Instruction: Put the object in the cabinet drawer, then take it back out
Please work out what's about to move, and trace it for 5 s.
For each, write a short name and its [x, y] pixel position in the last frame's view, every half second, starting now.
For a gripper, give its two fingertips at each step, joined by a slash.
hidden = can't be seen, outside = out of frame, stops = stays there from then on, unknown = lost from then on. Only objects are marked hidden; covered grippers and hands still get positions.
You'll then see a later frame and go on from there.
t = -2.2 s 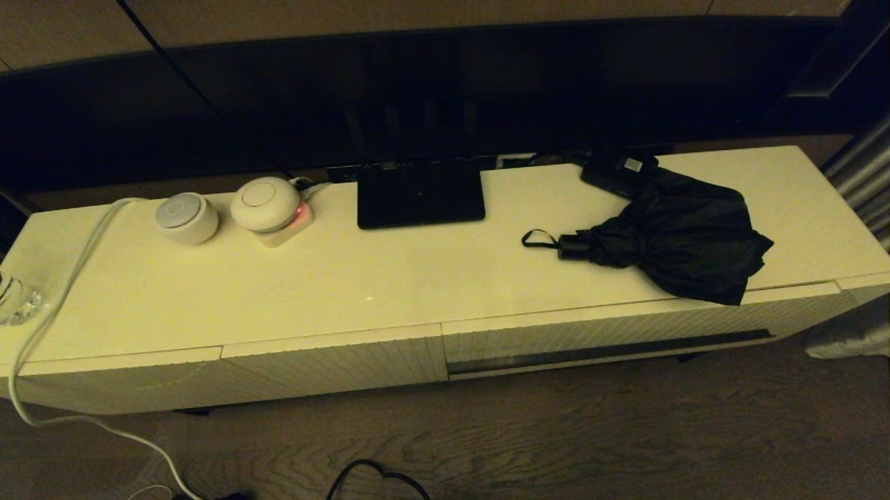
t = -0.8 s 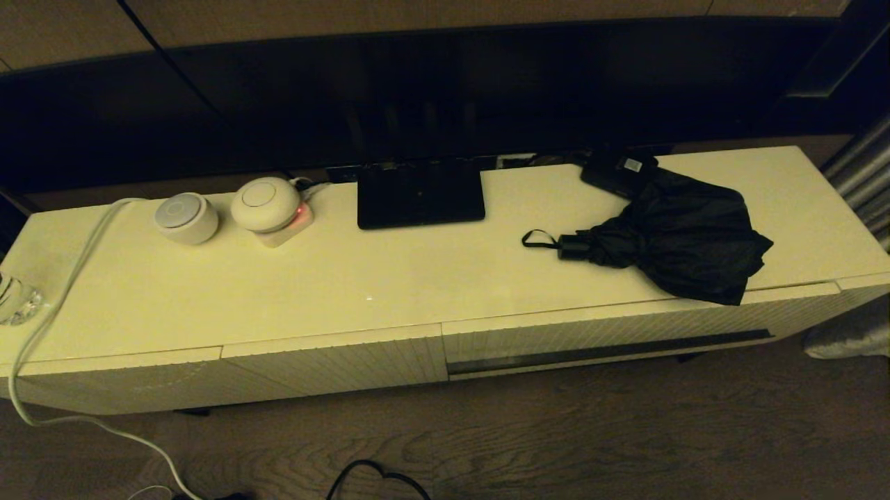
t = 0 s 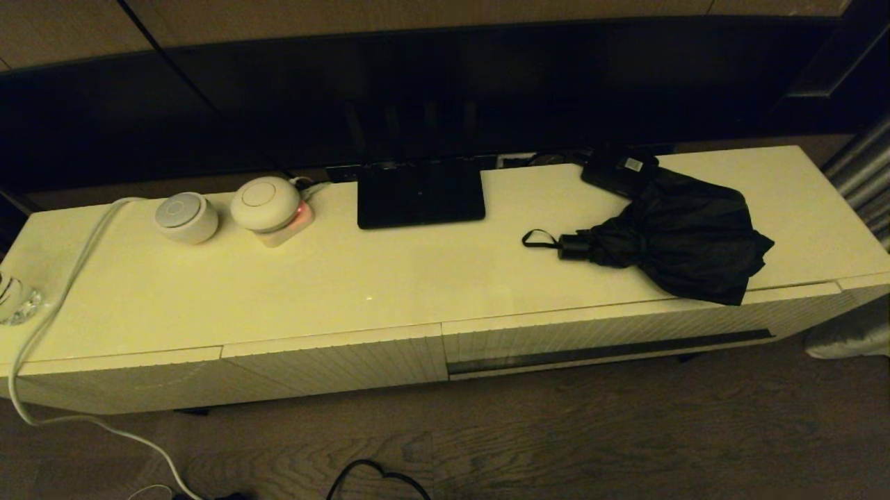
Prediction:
robot's right gripper: outside [849, 462]/[849, 459] [761, 436]/[761, 434] [690, 429]/[690, 427] [661, 411]/[661, 409] [667, 422]/[660, 394] [658, 416]/[644, 364] [648, 406]/[636, 349] [641, 396]/[631, 339] [639, 401]/[629, 344] [646, 420]/[633, 360]

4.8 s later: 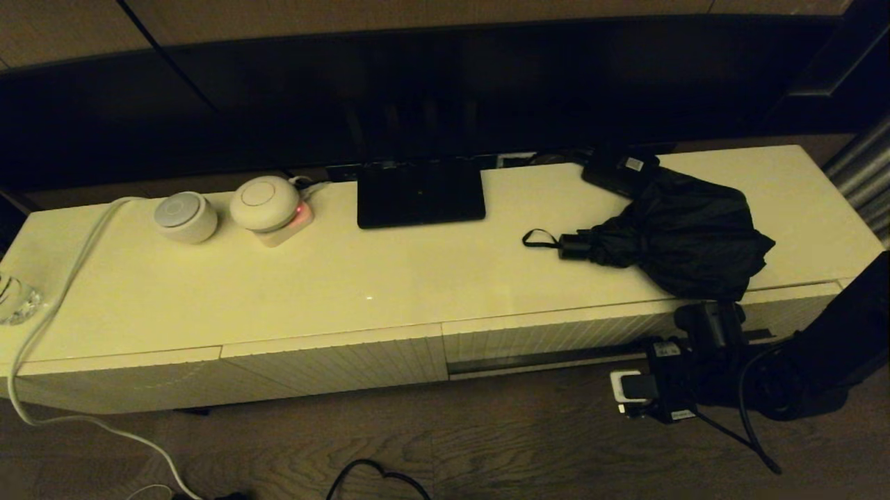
white cabinet drawer: [633, 331] [637, 336] [645, 352] stops
robot's right gripper: [642, 412]/[631, 353] [655, 442]/[639, 377] [665, 477]/[647, 407] [676, 498]/[655, 422] [680, 481]/[664, 412] [698, 461]/[697, 457] [763, 472]/[763, 470] [795, 489]/[796, 487] [727, 399]/[728, 399] [688, 357]/[689, 357] [673, 337]/[675, 337]

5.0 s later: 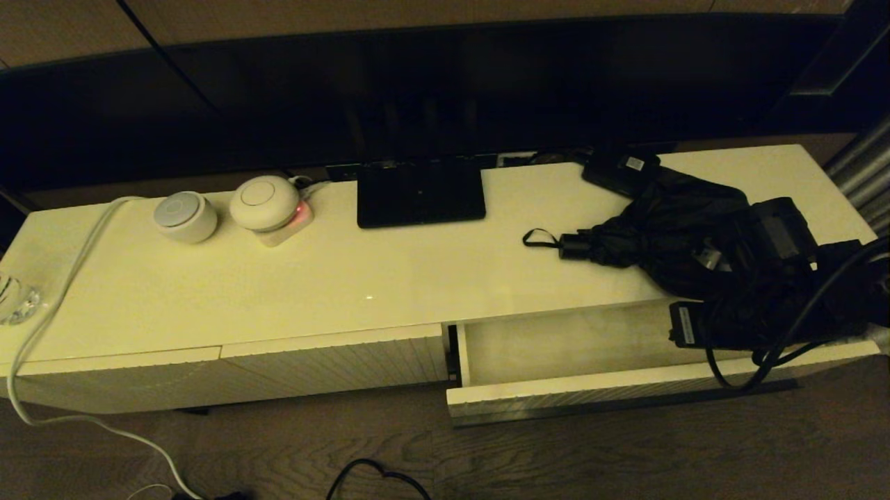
white cabinet drawer: [649, 357] [649, 357] [652, 365] [654, 374] [656, 383] [657, 393] [659, 403] stops
robot's right gripper: [673, 337]/[675, 337] [661, 339]/[663, 340] [659, 371]/[660, 371] [671, 405]/[673, 404] [686, 446]/[687, 445] [700, 494]/[701, 493] [691, 452]/[692, 451] [725, 397]/[726, 395] [757, 343]/[757, 341] [716, 333]/[707, 288] [680, 314]/[662, 250]

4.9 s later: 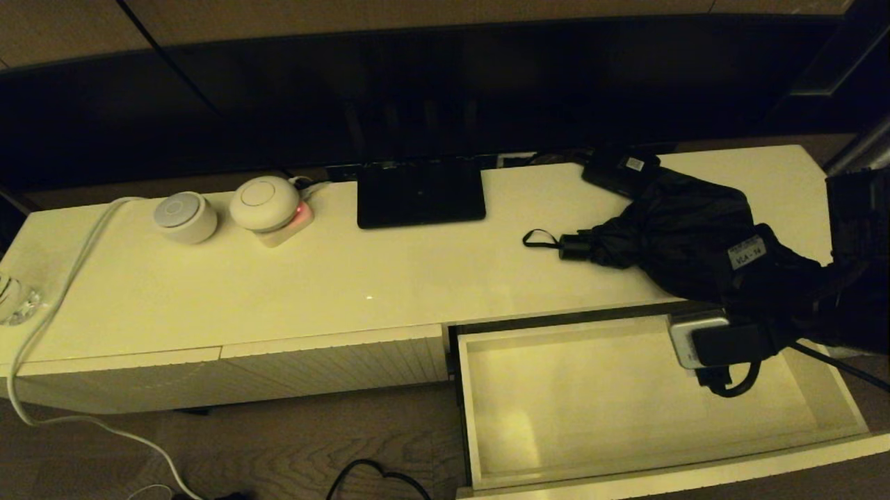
black folding umbrella: [674, 239] [674, 239] [674, 239] [674, 239] [674, 239] [671, 240] [674, 245] [696, 251] [722, 275] [725, 348] [704, 372]
robot's right gripper: [684, 318]/[666, 255] [666, 290]/[648, 222] [665, 271]/[656, 201] [654, 281]/[655, 211] [651, 271]/[655, 202] [658, 261]/[662, 222] [663, 267]/[665, 240] [685, 254]/[689, 227] [740, 313]/[741, 281] [748, 396]/[748, 363] [701, 395]/[703, 367]

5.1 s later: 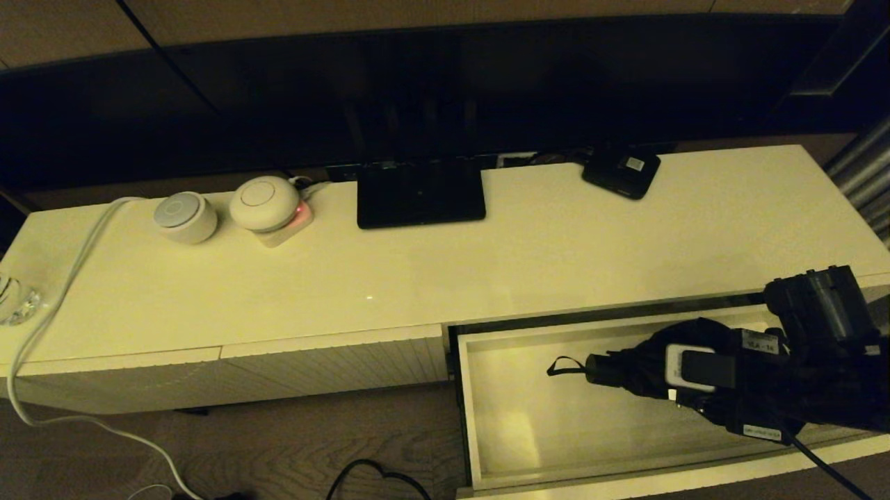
black folding umbrella: [699, 372] [692, 384] [679, 389] [679, 389] [679, 389] [679, 389] [675, 378] [665, 355] [653, 333] [647, 319] hidden
white cabinet drawer: [659, 404] [659, 404] [659, 404] [659, 404] [659, 404] [659, 404] [658, 397] [654, 380] [650, 362] [645, 348] [636, 334]
robot's right gripper: [698, 393]/[699, 365] [697, 401]/[694, 374] [692, 409]/[689, 357] [722, 412]/[721, 347] [748, 480]/[748, 477] outside [695, 498]/[695, 496] [668, 441]/[668, 439] [656, 403]/[656, 401] [656, 367]/[656, 366] [649, 333]/[649, 331]

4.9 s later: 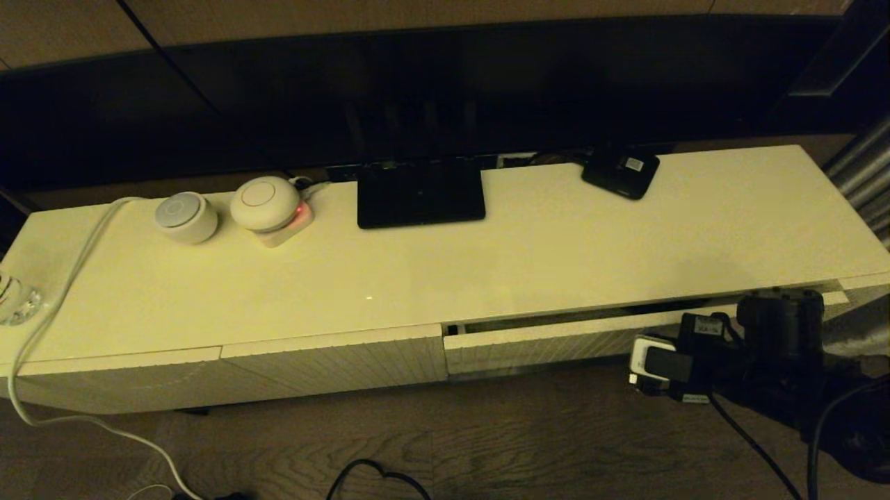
robot's right gripper: [650, 339]/[650, 338] [647, 327]/[648, 326] [678, 386]/[678, 384] [729, 479]/[729, 477] [707, 477]/[706, 475] [676, 474]/[670, 441] [659, 474]/[648, 412] [639, 450]/[629, 383] [632, 439]/[624, 372] [625, 428]/[619, 363] [620, 417]/[615, 355]

